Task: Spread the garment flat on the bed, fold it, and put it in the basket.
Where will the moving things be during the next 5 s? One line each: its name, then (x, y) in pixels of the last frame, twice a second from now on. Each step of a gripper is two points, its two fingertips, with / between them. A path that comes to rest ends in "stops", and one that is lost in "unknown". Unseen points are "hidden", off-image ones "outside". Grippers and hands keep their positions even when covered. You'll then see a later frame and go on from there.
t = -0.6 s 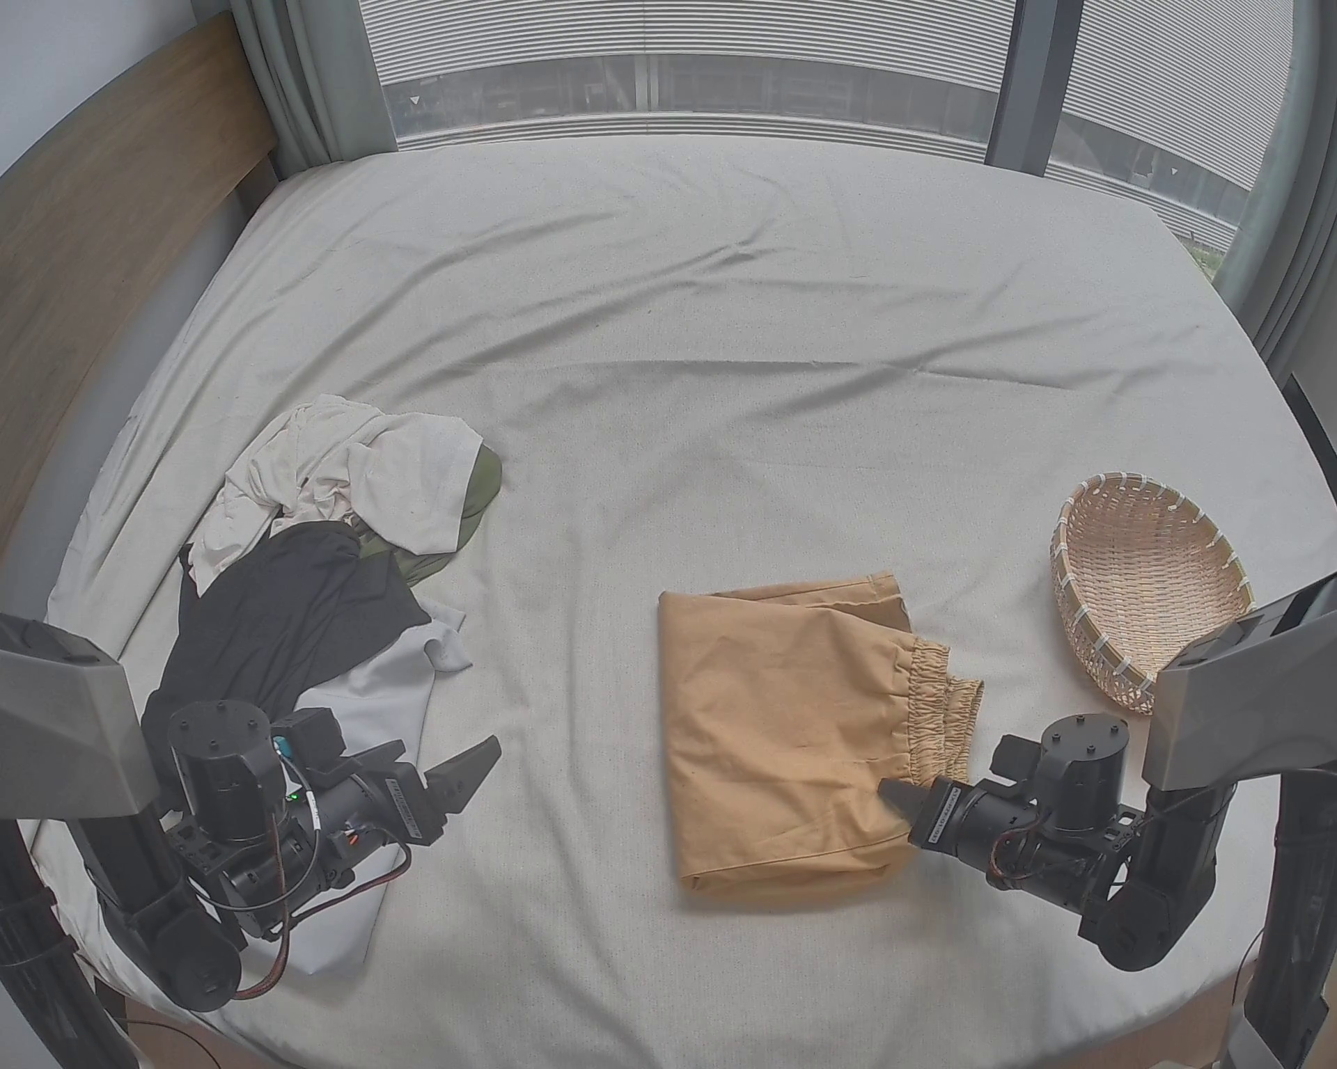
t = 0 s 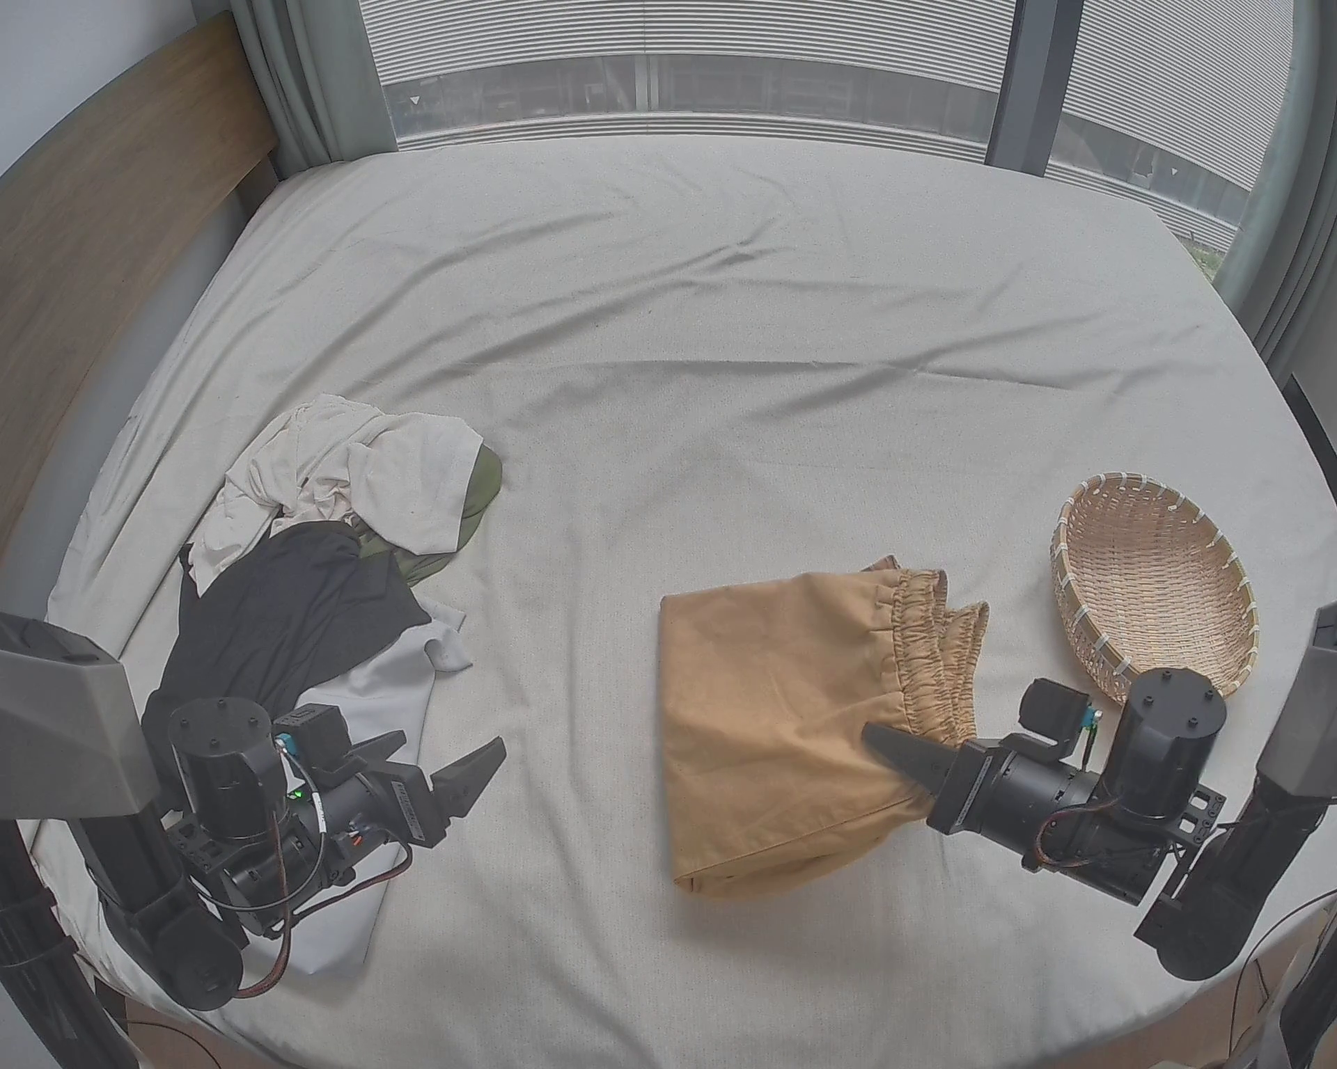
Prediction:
folded tan shorts: (806, 720) (838, 646) (870, 571) (902, 497) (1009, 499) (1115, 502) (1175, 524) (1165, 576) (1166, 589) stops
robot's left gripper: (405, 734)/(499, 745) (406, 733)/(501, 746) (408, 738)/(504, 752) (409, 742)/(505, 756) (409, 749)/(504, 763) (411, 754)/(507, 768) (411, 757)/(507, 772) (420, 758)/(517, 775) (427, 725)/(532, 751) (266, 636)/(356, 662) (133, 762)/(201, 805)
robot's right gripper: (871, 718)/(886, 719) (871, 598)/(883, 601) (880, 509)/(890, 516) (989, 396)/(998, 407) (1132, 358)/(1142, 370) (1211, 419)/(1222, 430) (1216, 447)/(1237, 467) (1195, 507)/(1249, 543) (1105, 575)/(1167, 577) (1152, 717)/(1202, 670) (1252, 857)/(1299, 795)

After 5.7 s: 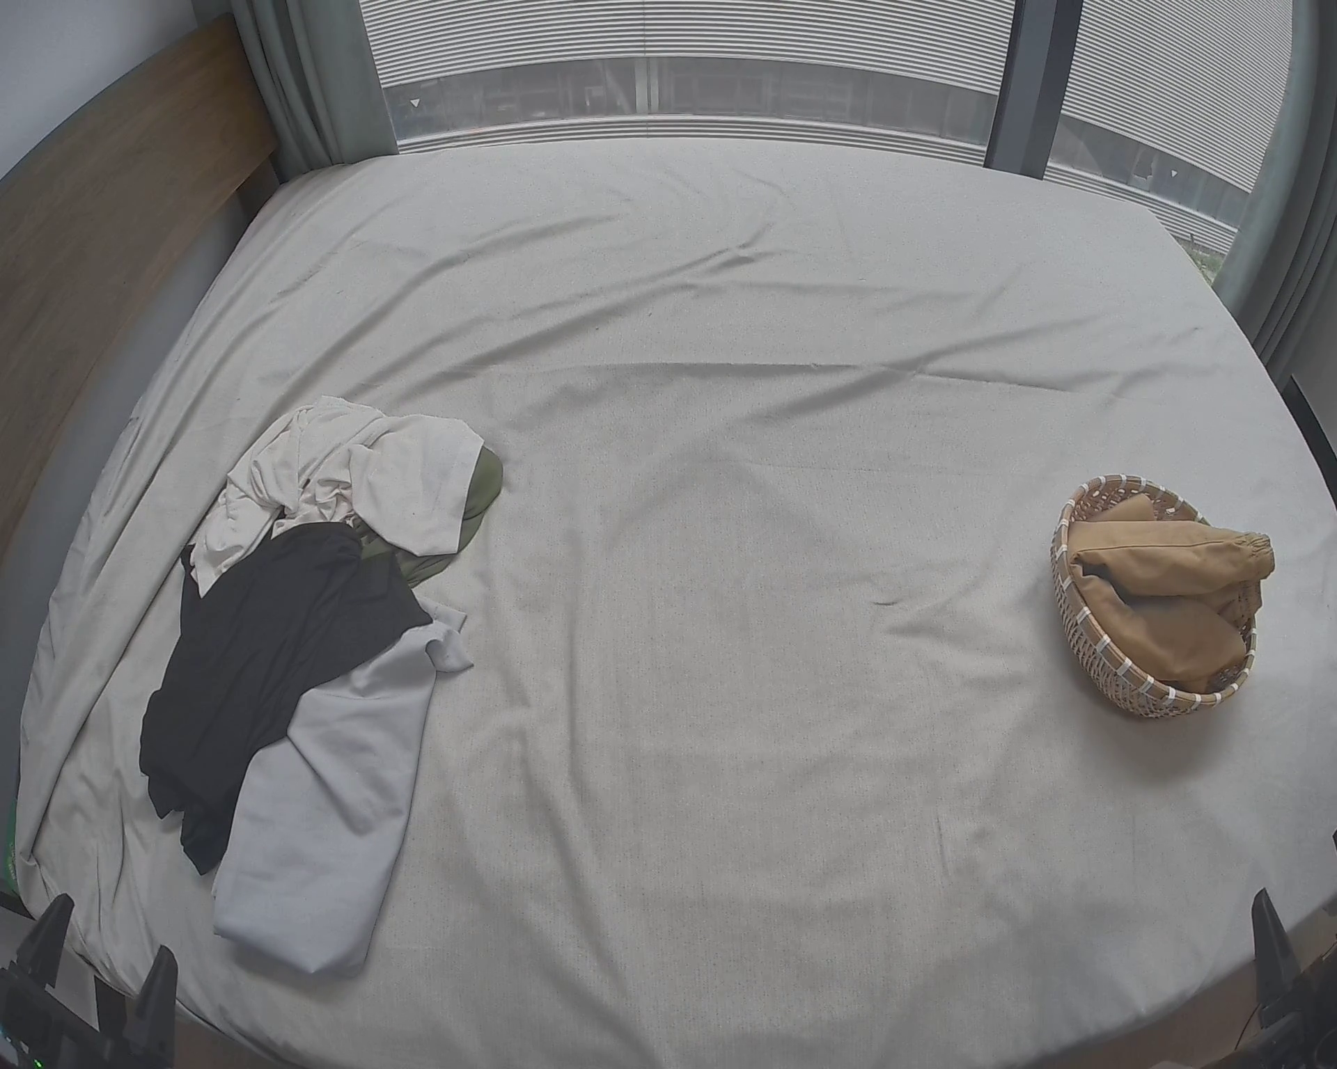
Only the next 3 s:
robot's right gripper: (1267, 885)/outside (1236, 919)/(1314, 836) (1266, 887)/(1336, 830) (1293, 859)/outside (1283, 869)/outside (1255, 898)/(1324, 848) unknown

